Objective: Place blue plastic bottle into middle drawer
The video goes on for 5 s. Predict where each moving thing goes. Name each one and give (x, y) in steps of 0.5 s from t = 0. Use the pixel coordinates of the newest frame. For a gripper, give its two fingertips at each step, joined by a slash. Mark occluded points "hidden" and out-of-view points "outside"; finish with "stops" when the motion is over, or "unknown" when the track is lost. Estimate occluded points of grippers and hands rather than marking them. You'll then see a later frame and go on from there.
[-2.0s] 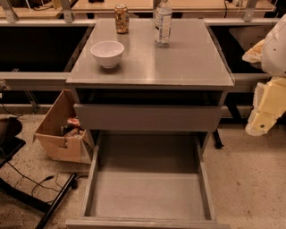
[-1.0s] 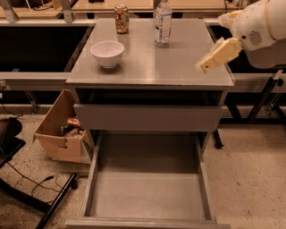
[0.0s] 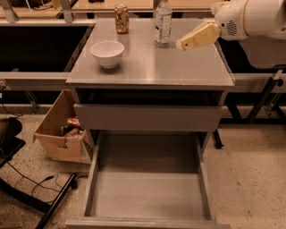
clear plastic bottle with blue label: (163, 23) (163, 23) (163, 23) (163, 23) (163, 23) (163, 23) (162, 24) (158, 24) (159, 24) (168, 15) (190, 8)
robot gripper with yellow fingers: (178, 45)/(211, 8) (171, 33)/(201, 8) (164, 18)/(177, 10) (155, 19)/(170, 11) (150, 22)/(163, 15) (145, 26)/(159, 18) (147, 25)/(158, 20) (149, 24)/(159, 21) (150, 24)/(159, 21) (158, 16)/(167, 12) (179, 7)/(189, 5)

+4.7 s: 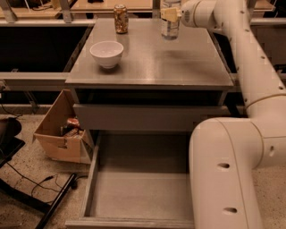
clear plastic bottle with blue label: (171, 13) (199, 5) (242, 8) (268, 27) (274, 39) (272, 57) (271, 75) (261, 102) (244, 143) (227, 171) (211, 170)
robot gripper with yellow fingers: (161, 13)/(170, 9) (188, 4)/(198, 2) (226, 9)/(234, 2) (251, 31)/(255, 17) (258, 45)/(262, 31) (258, 63)/(262, 48) (257, 81)/(261, 65) (249, 109)/(254, 94) (232, 149)/(237, 135) (216, 176)/(221, 163) (202, 176)/(207, 164)

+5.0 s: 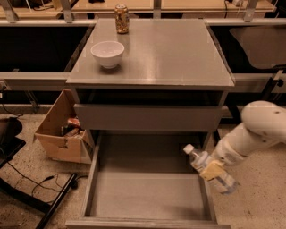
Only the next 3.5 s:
clear plastic bottle with blue label: (211, 170) (179, 173) (160, 176) (162, 185) (164, 187) (162, 188) (158, 191) (158, 192)
robot gripper with yellow fingers: (202, 176)/(207, 164) (172, 177)/(177, 167) (154, 180)/(159, 170) (154, 189)/(160, 179) (155, 191)/(161, 181) (154, 192)/(160, 181) (151, 195)/(157, 178) (149, 194)/(156, 174)

